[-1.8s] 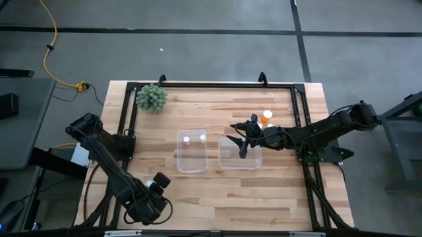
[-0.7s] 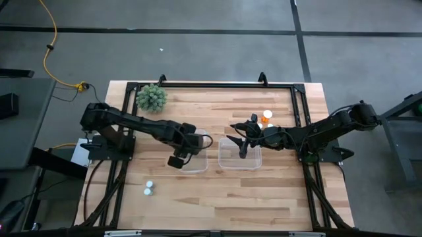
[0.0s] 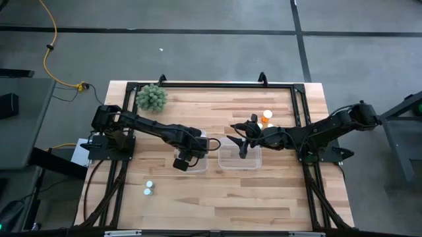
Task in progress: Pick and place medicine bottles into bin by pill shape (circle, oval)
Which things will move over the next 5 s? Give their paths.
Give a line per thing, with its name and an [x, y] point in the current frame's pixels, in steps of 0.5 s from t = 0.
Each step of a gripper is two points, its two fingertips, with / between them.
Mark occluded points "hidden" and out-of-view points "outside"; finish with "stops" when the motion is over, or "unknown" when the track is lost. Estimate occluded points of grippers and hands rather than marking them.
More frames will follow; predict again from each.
robot's left gripper: [192, 150]/[190, 154] [192, 150]/[190, 154] [192, 149]/[190, 155] [193, 147]/[189, 155] [194, 136]/[191, 145] [190, 135]/[189, 145] [179, 132]/[180, 141] stops
robot's right gripper: [227, 136]/[230, 126] [227, 136]/[230, 126] [227, 136]/[230, 126] [227, 136]/[230, 126] [227, 135]/[231, 126] [227, 135]/[230, 126] [227, 135]/[230, 125] [227, 133]/[231, 124] [246, 116]/[254, 112] [265, 118]/[274, 117] [268, 122]/[277, 121]

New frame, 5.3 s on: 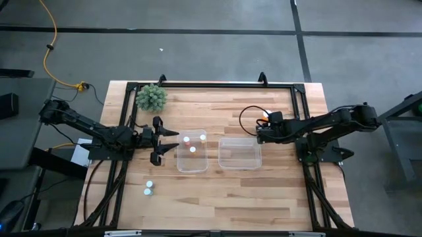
robot's right gripper: [267, 123]/[276, 122] [267, 124]/[276, 123] [267, 126]/[276, 125] [266, 126]/[275, 125] [268, 126]/[273, 125] [267, 122]/[271, 122] [242, 123]/[246, 120] [211, 144]/[213, 139] [199, 157]/[200, 152] [202, 154]/[202, 149] [202, 154]/[203, 149]

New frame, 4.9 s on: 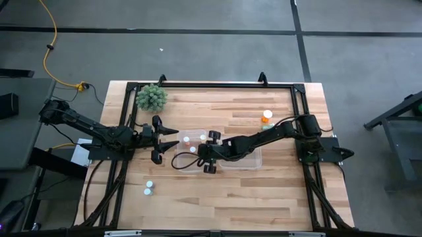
robot's right gripper: [202, 154]/[203, 149] [202, 155]/[203, 148] [209, 145]/[211, 139] [238, 133]/[241, 127] [242, 130]/[245, 125] [243, 128]/[246, 122] [257, 115]/[264, 112] [261, 110]/[273, 108] [260, 112]/[273, 112] stops

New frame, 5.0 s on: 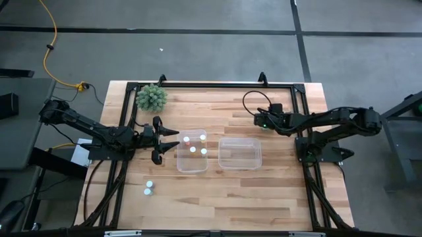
large orange pill bottle: hidden hidden [240, 122] [229, 139] [235, 147] [243, 147] [239, 150] stops
robot's right gripper: [263, 113]/[271, 113] [259, 112]/[267, 111] [230, 128]/[234, 122] [228, 136]/[231, 129] [234, 152]/[236, 144] [240, 150]/[244, 143] [236, 154]/[239, 146] [235, 153]/[240, 143] [225, 149]/[230, 137] [216, 142]/[217, 128] [217, 145]/[217, 131]

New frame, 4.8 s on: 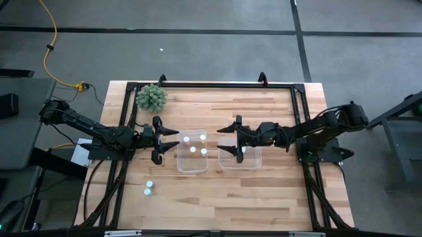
small white-capped purple bottle: [151, 184] [151, 184] hidden hidden hidden hidden hidden hidden hidden hidden [162, 167]
robot's left gripper: [179, 133]/[180, 142] [180, 146]/[177, 155] [170, 175]/[166, 186] [156, 175]/[154, 187] [156, 175]/[153, 186] [155, 174]/[157, 184] [149, 179]/[155, 187] [146, 177]/[153, 184] [145, 180]/[150, 185] [148, 183]/[151, 186] [159, 169]/[161, 173]

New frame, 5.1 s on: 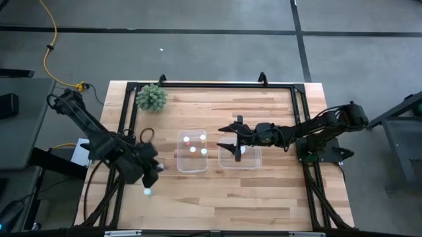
small white-capped purple bottle: [162, 167] [178, 149] [192, 147] [201, 151] [214, 150] [222, 150] hidden hidden hidden [218, 149] [218, 149]
robot's left gripper: [161, 165]/[162, 169] [176, 145]/[178, 150] [185, 142]/[188, 148] [196, 147]/[197, 153] [212, 148]/[212, 153] [224, 146]/[223, 152] [222, 147]/[221, 152] [220, 147]/[219, 152] [220, 144]/[219, 152] [217, 129]/[217, 138] [194, 135]/[194, 144]
robot's right gripper: [217, 144]/[218, 131] [217, 149]/[217, 136] [218, 151]/[217, 138] [221, 151]/[220, 136] [228, 158]/[226, 141] stops

